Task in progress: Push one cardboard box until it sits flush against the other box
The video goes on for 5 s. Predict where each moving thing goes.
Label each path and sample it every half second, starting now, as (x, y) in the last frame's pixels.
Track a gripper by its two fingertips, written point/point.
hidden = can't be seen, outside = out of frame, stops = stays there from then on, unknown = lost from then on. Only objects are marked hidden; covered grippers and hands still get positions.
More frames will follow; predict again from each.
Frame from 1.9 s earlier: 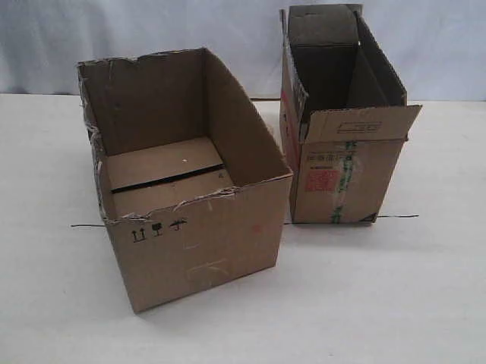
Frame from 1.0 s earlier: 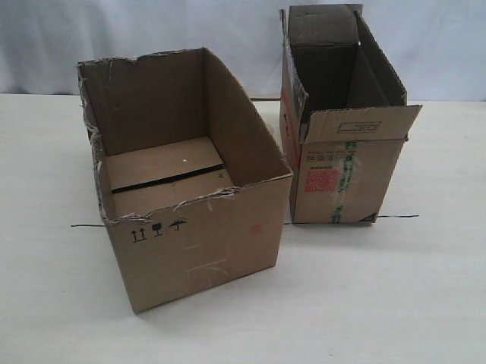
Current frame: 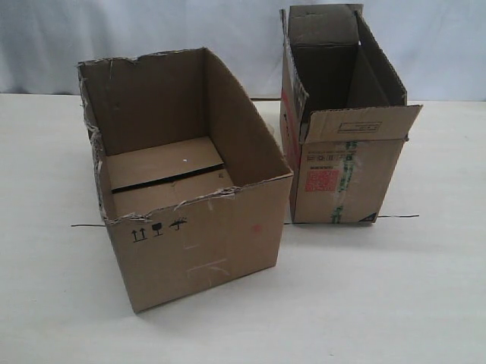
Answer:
wide cardboard box with torn edges: (185, 177) (185, 177) (185, 177) (185, 177) (183, 174) (175, 158) (171, 142) (167, 128) stops
robot's left gripper: outside (56, 168)/(56, 168) (155, 298)/(155, 298) (223, 293)/(223, 293) (208, 269)/(208, 269) (189, 212)/(189, 212) (191, 181)/(191, 181) (184, 164)/(184, 164) outside outside (71, 98)/(71, 98)

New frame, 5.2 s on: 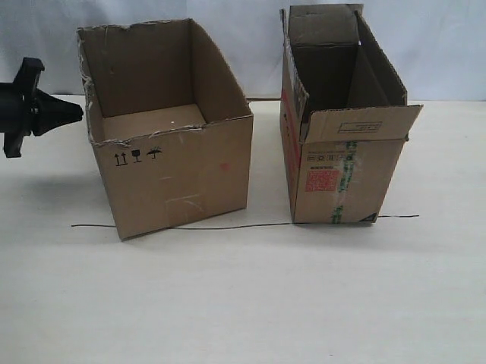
wide cardboard box with torn edges: (167, 128) (171, 125) (180, 124) (198, 124) (204, 123) (206, 122) (213, 122) (221, 123) stops
robot's left gripper: (83, 112)/(83, 112) (95, 107)/(95, 107) (108, 93)/(108, 93) (131, 101)/(131, 101) (122, 95)/(122, 95) (135, 83)/(135, 83) (163, 87)/(163, 87) (109, 68)/(109, 68) (21, 68)/(21, 68) outside outside

